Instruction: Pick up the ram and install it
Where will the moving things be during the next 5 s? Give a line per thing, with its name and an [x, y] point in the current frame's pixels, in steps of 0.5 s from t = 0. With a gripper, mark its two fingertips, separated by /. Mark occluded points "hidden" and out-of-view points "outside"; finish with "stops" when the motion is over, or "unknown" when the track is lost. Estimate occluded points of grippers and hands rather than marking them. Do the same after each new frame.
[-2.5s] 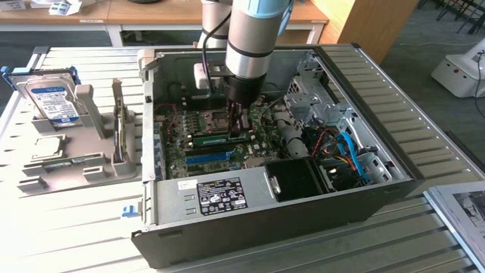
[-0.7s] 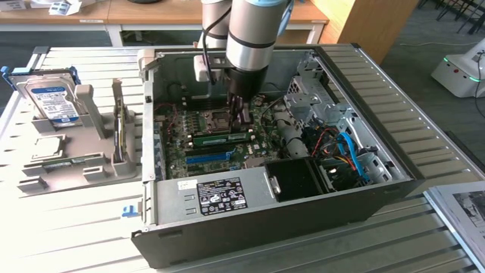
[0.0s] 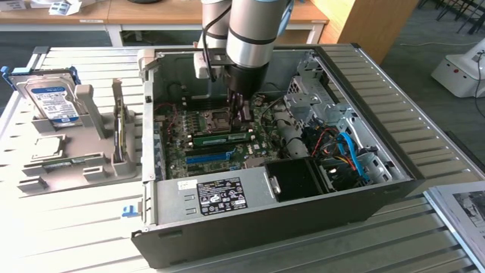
black robot gripper: [236, 129]/[235, 124] [236, 128]/[235, 123] [236, 127]/[235, 122] [236, 126]/[235, 121] [236, 125]/[235, 120] [236, 124]/[235, 119] [236, 123]/[235, 118] [236, 121]/[236, 117] stops

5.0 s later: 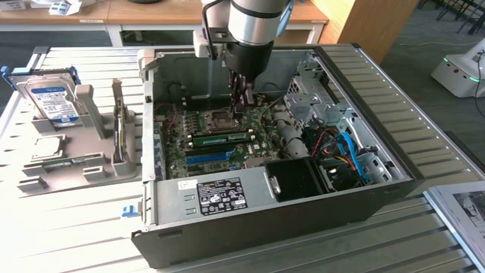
black robot gripper: [237, 118]/[236, 113] [238, 117]/[236, 112] [238, 115]/[237, 111] [238, 114]/[237, 109] [238, 112]/[237, 108] [239, 110]/[237, 106] stops

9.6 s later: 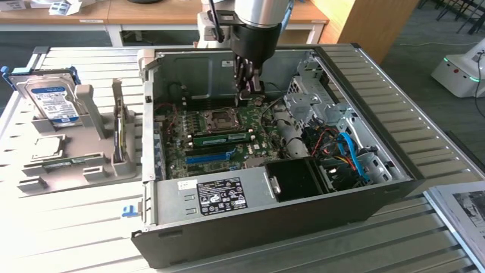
black robot gripper: [242, 106]/[242, 105] [245, 106]/[245, 104] [248, 105]/[247, 104] [251, 105]/[250, 103] [253, 105]/[253, 103] [255, 104]/[255, 103] stops

